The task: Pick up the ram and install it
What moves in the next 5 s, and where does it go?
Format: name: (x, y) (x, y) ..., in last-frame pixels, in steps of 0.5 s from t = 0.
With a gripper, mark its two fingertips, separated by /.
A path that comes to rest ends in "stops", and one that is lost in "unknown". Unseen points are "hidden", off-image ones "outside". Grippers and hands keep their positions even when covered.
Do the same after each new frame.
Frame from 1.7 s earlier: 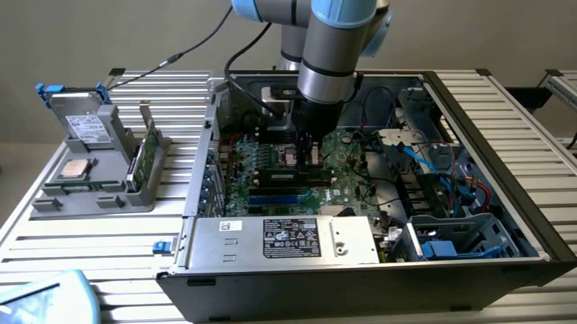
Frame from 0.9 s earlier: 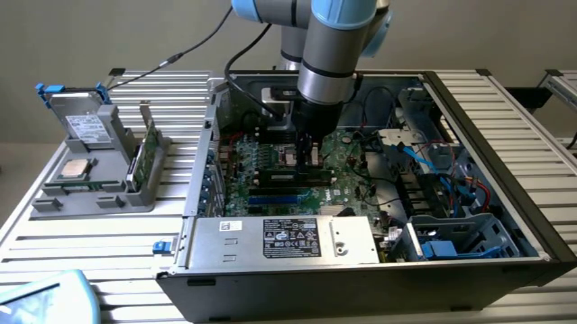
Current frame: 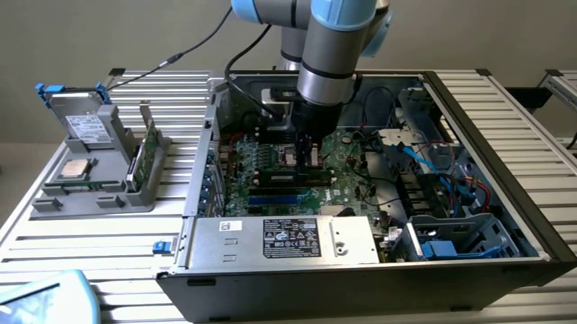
gripper: (299, 178)/(299, 179) (299, 178)/(299, 180) (299, 178)/(299, 180) (298, 176)/(299, 182) (298, 172)/(300, 185) (298, 166)/(301, 182) (298, 162)/(301, 178) (298, 160)/(301, 174) (299, 164)/(300, 171) stops

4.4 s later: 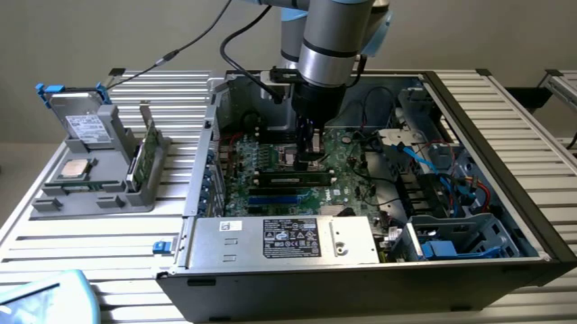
gripper: (300, 167)/(300, 168) (300, 167)/(300, 167) (300, 167)/(300, 167) (301, 167)/(301, 167) (311, 167)/(311, 167) (315, 168)/(315, 168) (315, 170)/(315, 170) stops

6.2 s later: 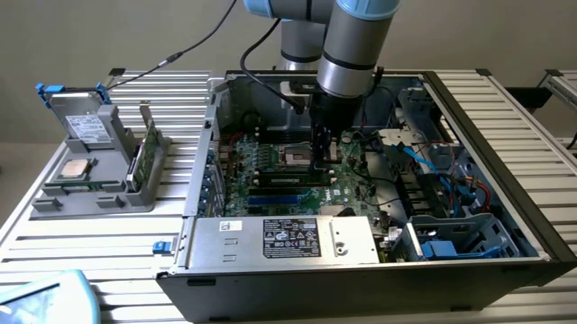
gripper: (314, 174)/(314, 174) (314, 175)/(314, 175) (314, 175)/(314, 175) (314, 174)/(314, 174) (309, 173)/(309, 173) (303, 172)/(303, 172) (296, 172)/(296, 172) (290, 172)/(290, 172) stops

